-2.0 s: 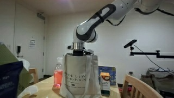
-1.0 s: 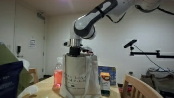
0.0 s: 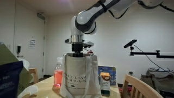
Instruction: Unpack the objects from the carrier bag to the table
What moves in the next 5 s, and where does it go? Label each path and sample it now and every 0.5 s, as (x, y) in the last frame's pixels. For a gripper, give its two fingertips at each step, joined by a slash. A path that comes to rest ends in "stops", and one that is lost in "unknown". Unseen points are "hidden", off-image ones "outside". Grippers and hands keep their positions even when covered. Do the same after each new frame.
gripper: (76, 67)/(80, 70) (77, 66)/(81, 68) (76, 66)/(79, 68) (72, 67)/(76, 69) (72, 67)/(76, 69) (73, 67)/(77, 69) (78, 66)/(82, 68) (82, 67)/(86, 69) (84, 68)/(88, 70) (85, 68)/(88, 70) (85, 70)/(88, 71)

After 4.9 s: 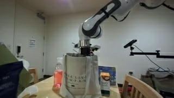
gripper: (85, 69)/(88, 71) (85, 71)/(89, 73) (86, 71)/(89, 73) (85, 72)/(89, 74) (82, 67)/(86, 69) (79, 68)/(83, 70) (79, 74)/(83, 77) (79, 75)/(83, 78) (79, 76)/(83, 78) (79, 76)/(83, 79) (81, 77)/(84, 79)

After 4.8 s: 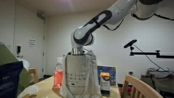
gripper: (80, 77)/(83, 79) (81, 78)/(84, 80) (83, 79)/(87, 81) (85, 80)/(88, 81) (83, 78)/(87, 80) (81, 74)/(84, 76) (77, 71)/(80, 73) (75, 71)/(77, 74) (75, 73)/(77, 76) (74, 73)/(77, 76) (74, 74)/(77, 77)

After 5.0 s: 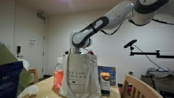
gripper: (74, 74)/(77, 77) (74, 75)/(77, 78) (75, 74)/(78, 77) (75, 74)/(77, 78) (74, 75)/(77, 79) (74, 76)/(77, 79) (74, 76)/(78, 79) (74, 77)/(78, 80) (73, 77)/(77, 80) (72, 77)/(76, 80) (70, 78)/(74, 81)

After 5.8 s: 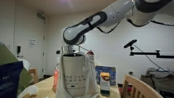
beige cardboard box: hidden hidden hidden hidden (81, 52) (82, 52) (81, 47) (84, 43) (83, 55) hidden hidden
gripper: (70, 79)/(71, 79) (70, 77)/(70, 78) (70, 67)/(70, 68) (74, 59)/(74, 59) (80, 47)/(81, 47) (83, 45)/(83, 46) (82, 41)/(82, 42) (86, 37)/(86, 37) (85, 50)/(85, 51) (84, 57)/(84, 57) (83, 58)/(82, 59)

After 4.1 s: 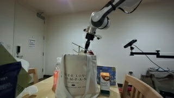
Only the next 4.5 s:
gripper: (85, 52)/(85, 53) (84, 57)/(84, 57) (82, 59)/(82, 59) (83, 64)/(83, 64) (87, 69)/(87, 69) (91, 71)/(91, 71) (91, 71)/(91, 71) (93, 67)/(92, 69) (91, 56)/(91, 60) (87, 44)/(87, 49)

